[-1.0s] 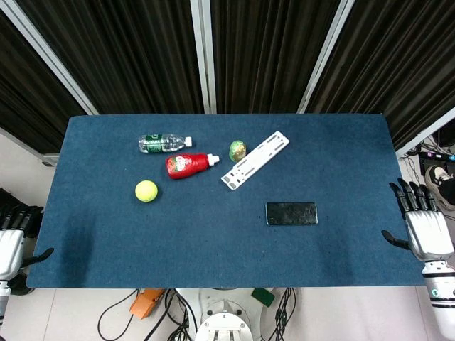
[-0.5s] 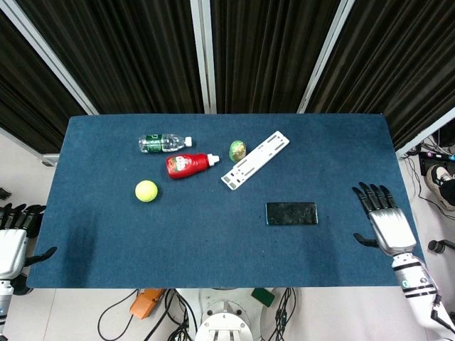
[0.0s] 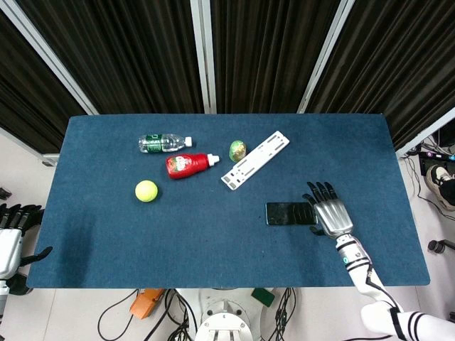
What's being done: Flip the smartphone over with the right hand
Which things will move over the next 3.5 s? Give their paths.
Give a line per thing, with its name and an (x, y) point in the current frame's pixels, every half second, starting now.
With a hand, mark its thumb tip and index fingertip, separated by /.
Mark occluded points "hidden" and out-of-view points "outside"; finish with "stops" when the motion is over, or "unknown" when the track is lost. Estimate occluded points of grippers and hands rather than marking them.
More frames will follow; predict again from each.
smartphone with teal back: (291, 214) (291, 213) (290, 209) (292, 208) (295, 204) (296, 197) stops
right robot hand: (311, 227)/(304, 196) (299, 225)/(292, 197) (294, 220)/(287, 197) (298, 217)/(290, 196) (301, 210)/(292, 194) (300, 199)/(292, 184) (307, 192)/(297, 171) (359, 219)/(363, 176)

